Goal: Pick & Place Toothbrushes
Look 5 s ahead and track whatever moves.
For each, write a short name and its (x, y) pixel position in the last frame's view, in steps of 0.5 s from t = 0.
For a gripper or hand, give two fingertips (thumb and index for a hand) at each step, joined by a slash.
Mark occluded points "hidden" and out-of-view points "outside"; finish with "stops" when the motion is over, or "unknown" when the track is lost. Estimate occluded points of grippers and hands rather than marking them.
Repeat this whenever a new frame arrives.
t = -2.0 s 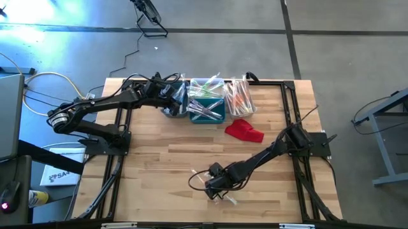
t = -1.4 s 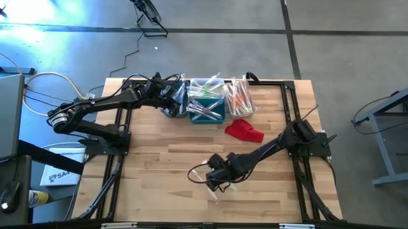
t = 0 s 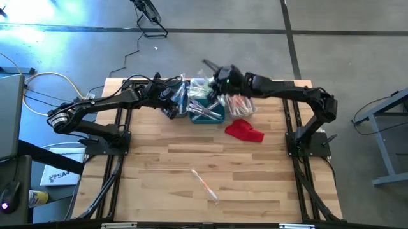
wrapped green toothbrush: (212, 87) (210, 76) (208, 79) (207, 82) (206, 85) (205, 88) stops
human hand: outside outside outside outside outside (224, 215)/(228, 209) (223, 226)/(226, 221) outside outside outside outside
robot's right gripper: (210, 86)/(210, 85) (207, 72)/(207, 72) (204, 77)/(204, 76) (205, 81)/(205, 81) (204, 84)/(206, 82) (204, 86)/(206, 82) (202, 86)/(205, 82) (195, 99)/(198, 94) (197, 128)/(199, 123) (199, 151)/(201, 147) (203, 164)/(204, 163)

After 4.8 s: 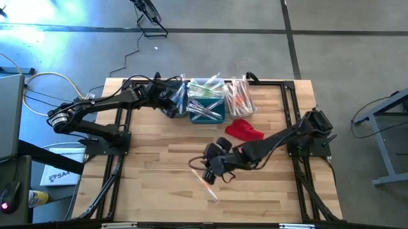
robot's right gripper: (202, 160)/(203, 157) (204, 167)/(204, 167) (204, 172)/(204, 172) (205, 190)/(205, 190) (201, 181)/(201, 181) (196, 177)/(196, 176) (192, 181)/(192, 181) (197, 172)/(197, 172) (199, 174)/(199, 173) (195, 176)/(197, 175) (195, 177)/(199, 172)

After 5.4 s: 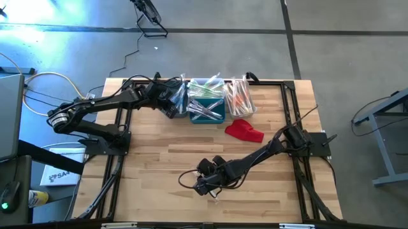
wrapped orange toothbrush: (205, 186) (205, 186) (206, 184) (206, 185) (206, 186) (205, 182) (204, 182) (205, 181) (205, 180) (205, 180) (211, 164)
robot's right gripper: (198, 176)/(202, 171) (195, 180)/(198, 174) (195, 182)/(199, 176) (196, 179)/(198, 176) (197, 179)/(197, 178) (196, 168)/(196, 168) (198, 177)/(199, 175) (199, 182)/(202, 173) (200, 182)/(203, 174) (202, 177)/(202, 176) (201, 174)/(201, 174)

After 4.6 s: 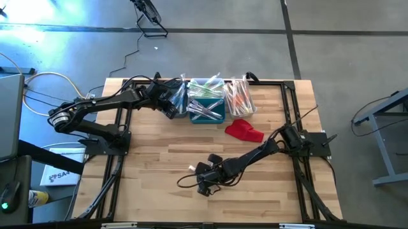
wrapped orange toothbrush: (205, 180) (213, 159) (221, 139) (233, 127) (246, 118) (252, 110) (248, 102) (244, 95) (239, 96) stops
robot's left gripper: (174, 106)/(174, 106) (174, 106)/(174, 106) (174, 106)/(174, 106) (174, 106)/(174, 106) (175, 104)/(175, 104) (180, 96)/(180, 96) stops
robot's right gripper: (202, 177)/(202, 177) (200, 171)/(200, 170) (214, 139)/(214, 139) (253, 120)/(253, 120) (260, 112)/(260, 111) (248, 104)/(248, 103) (241, 89)/(241, 88) (242, 87)/(242, 87) (237, 89)/(237, 89) (234, 91)/(236, 91) (234, 91)/(238, 90)

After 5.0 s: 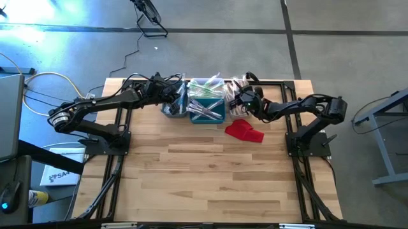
robot's left gripper: (180, 95)/(180, 95) (180, 95)/(180, 95) (180, 95)/(180, 95) (180, 95)/(180, 95) (181, 95)/(181, 95) (184, 102)/(184, 102) (193, 115)/(193, 115) (199, 133)/(199, 133) (198, 136)/(198, 136) stops
robot's right gripper: (234, 91)/(238, 90) (234, 88)/(239, 86) (236, 84)/(241, 82) (236, 85)/(240, 82) (234, 88)/(234, 88) (223, 105)/(223, 105) (220, 121)/(220, 121) (220, 138)/(220, 138) (220, 138)/(220, 138) (220, 138)/(220, 138) (221, 142)/(221, 141)

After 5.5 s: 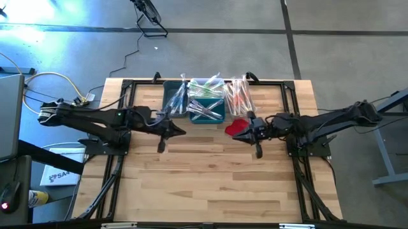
robot's left gripper: (187, 133)/(187, 133) (168, 129)/(168, 129) (153, 125)/(153, 125) (142, 123)/(142, 123) (132, 122)/(132, 122) (129, 122)/(129, 122) (137, 124)/(137, 124) (155, 132)/(155, 132) (155, 143)/(155, 143) (160, 141)/(160, 141) (162, 139)/(162, 139)
robot's right gripper: (232, 138)/(232, 138) (248, 132)/(248, 132) (266, 126)/(266, 126) (276, 125)/(275, 125) (285, 123)/(285, 123) stops

